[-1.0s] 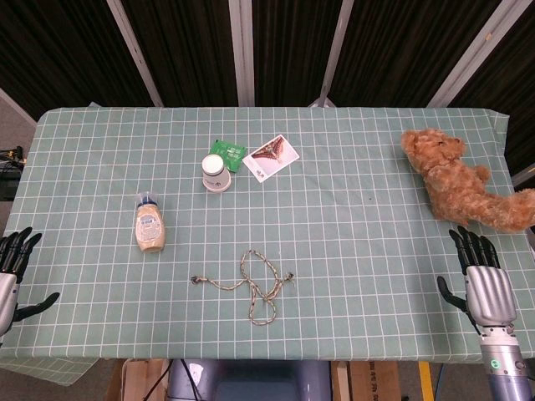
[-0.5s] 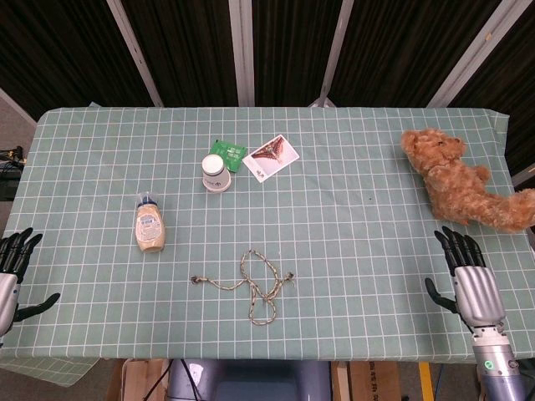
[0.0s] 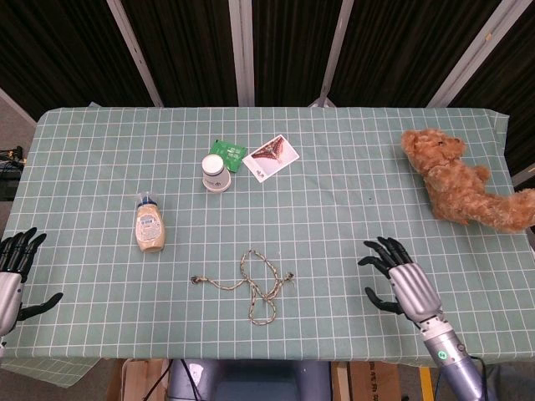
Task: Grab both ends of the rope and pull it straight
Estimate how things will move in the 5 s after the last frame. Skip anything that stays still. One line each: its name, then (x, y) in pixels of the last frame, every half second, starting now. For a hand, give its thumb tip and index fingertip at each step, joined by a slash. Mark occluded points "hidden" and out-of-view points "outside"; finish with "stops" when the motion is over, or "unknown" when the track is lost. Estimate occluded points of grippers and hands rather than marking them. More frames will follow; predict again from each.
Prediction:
left robot hand: (62, 294)/(45, 235) (64, 294)/(48, 235) (65, 294)/(50, 235) (66, 293)/(50, 234) (67, 293)/(51, 234) (67, 294)/(50, 234) (66, 292)/(48, 233) (66, 292)/(48, 232) (65, 292)/(48, 232) (77, 292)/(63, 237) (132, 292)/(133, 259)
right robot hand: (367, 288)/(359, 263) (303, 299)/(298, 288) (286, 294)/(283, 284) (274, 287)/(271, 277) (278, 285)/(277, 276) (279, 287)/(278, 279) (278, 288)/(278, 282) (277, 290)/(277, 285) (277, 289)/(277, 285) (284, 283)/(285, 279) (296, 277)/(296, 273)

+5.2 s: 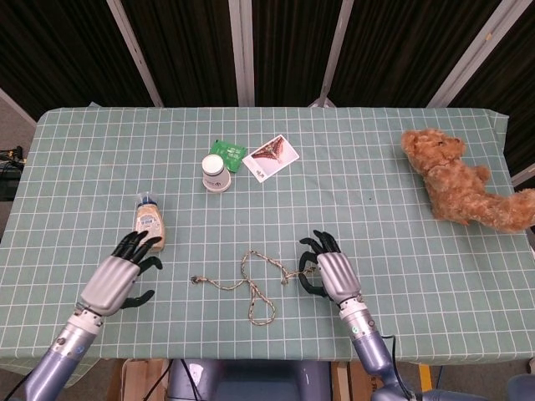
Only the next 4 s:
beige braided rope: (254, 284) (256, 283) (258, 283) (260, 283) (260, 282) (262, 271) (262, 262) (261, 264) (267, 267)
left robot hand: (154, 292)/(160, 267) (199, 290)/(204, 275) (214, 287)/(217, 278) (219, 287)/(221, 282) (218, 285)/(218, 281) (178, 267)/(178, 263) (130, 262)/(130, 257) (109, 274)/(108, 269) (118, 272)/(118, 267)
right robot hand: (301, 275)/(301, 271) (310, 270)/(311, 266) (314, 269)/(315, 265) (316, 268)/(317, 265) (319, 268)/(319, 263) (355, 258)/(356, 254) (396, 251)/(397, 247) (417, 254)/(417, 250) (417, 256)/(418, 253)

